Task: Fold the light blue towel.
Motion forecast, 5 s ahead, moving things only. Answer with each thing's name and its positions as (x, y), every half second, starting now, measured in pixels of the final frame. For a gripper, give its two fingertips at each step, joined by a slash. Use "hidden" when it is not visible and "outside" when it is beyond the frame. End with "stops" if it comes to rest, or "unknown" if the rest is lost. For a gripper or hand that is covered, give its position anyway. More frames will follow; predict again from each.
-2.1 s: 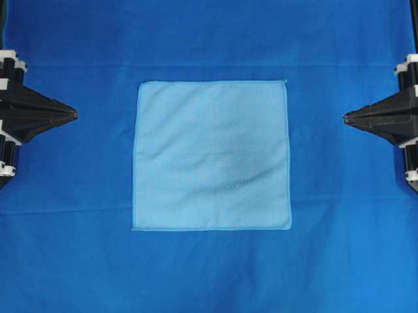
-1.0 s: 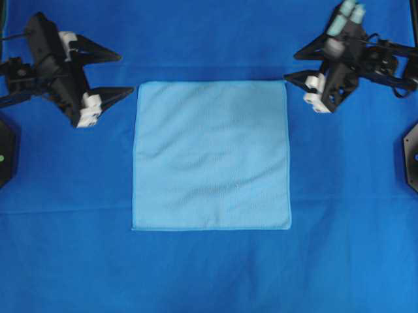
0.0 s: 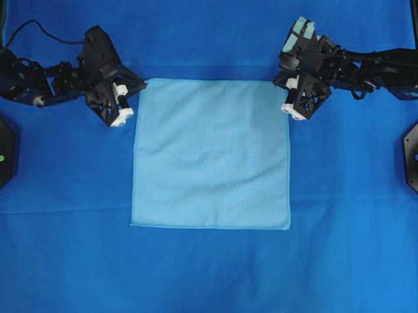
light blue towel: (212, 155) (212, 153) (212, 152) (213, 156) (211, 173) (210, 187) stops
robot's left gripper: (142, 81)/(145, 86) (143, 85)/(145, 89) (142, 76)/(144, 80) (143, 100)/(144, 104) (136, 159)/(136, 164) (131, 203)/(130, 208) (135, 215)/(134, 220) (140, 205)/(135, 225) (142, 177)/(136, 213) (141, 147)/(143, 180) (139, 150)/(141, 173)
robot's right gripper: (273, 86)/(278, 76) (274, 85)/(278, 76) (277, 73)/(282, 63) (273, 92)/(277, 82) (271, 162)/(274, 151) (277, 214)/(278, 202) (280, 224)/(280, 212) (278, 229)/(280, 202) (272, 207)/(277, 169) (270, 173)/(280, 140) (269, 169)/(279, 139)

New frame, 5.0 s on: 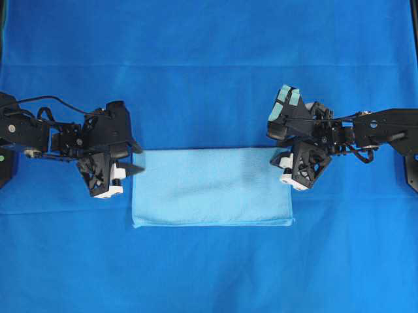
light blue towel: (212, 187) (211, 183) (211, 178) (209, 159) (215, 157) (228, 150) (241, 153) (267, 159) (289, 160) (248, 163) (238, 161)
robot's left gripper: (139, 150)/(141, 173) (138, 158)/(139, 163) (137, 154)/(137, 159) (129, 144)/(129, 150) (132, 161)/(132, 167) (179, 219)/(177, 226) (224, 242)/(222, 250) (283, 253)/(280, 260) (312, 250)/(310, 257) (245, 237)/(243, 244) (224, 232)/(222, 239)
robot's right gripper: (269, 169)/(279, 139) (273, 160)/(277, 149) (274, 158)/(277, 146) (283, 164)/(285, 150) (279, 153)/(282, 139) (264, 87)/(270, 75) (245, 73)/(251, 61) (285, 73)/(291, 61) (289, 77)/(295, 65) (224, 82)/(228, 70) (218, 84)/(223, 68)

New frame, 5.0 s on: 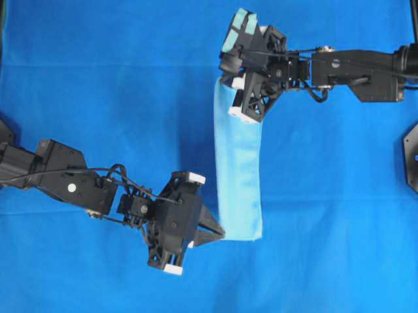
light blue towel: (238, 161) (220, 161) (220, 161) (220, 161) (220, 161) (220, 161) (220, 161) (220, 159) (220, 159) (221, 153) (220, 155)
robot's left gripper: (224, 232)/(222, 239) (228, 210)/(216, 255) (200, 163)/(192, 211) (131, 110)/(128, 159) (125, 103)/(124, 151) (160, 77)/(167, 120) (188, 62)/(200, 97) (195, 75)/(199, 86) (194, 83)/(196, 90) (195, 67)/(197, 74) (189, 72)/(191, 80)
robot's right gripper: (218, 84)/(223, 68) (213, 93)/(225, 55) (230, 119)/(238, 78) (281, 135)/(286, 91) (285, 137)/(289, 94) (262, 103)/(275, 68) (252, 103)/(266, 72) (257, 99)/(264, 84) (258, 100)/(263, 89) (259, 86)/(265, 75) (258, 86)/(263, 75)

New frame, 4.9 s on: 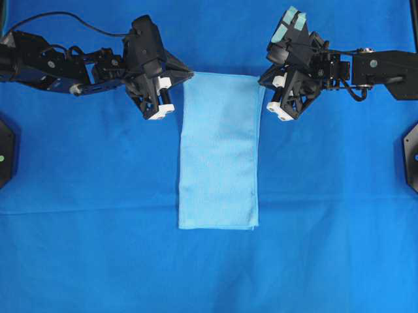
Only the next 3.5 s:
light blue towel: (220, 151) (219, 171) (219, 184) (218, 189) stops
robot's left gripper: (191, 68)/(193, 76) (183, 120)/(184, 128) (179, 186)/(178, 195) (177, 213)/(175, 221) (181, 209)/(175, 232) (181, 209)/(175, 234) (154, 195)/(145, 225) (86, 154)/(76, 187)
robot's right gripper: (259, 84)/(264, 73) (258, 117)/(263, 105) (261, 181)/(264, 168) (260, 206)/(262, 193) (257, 213)/(260, 199) (245, 230)/(251, 193) (264, 203)/(273, 160) (320, 168)/(325, 121)

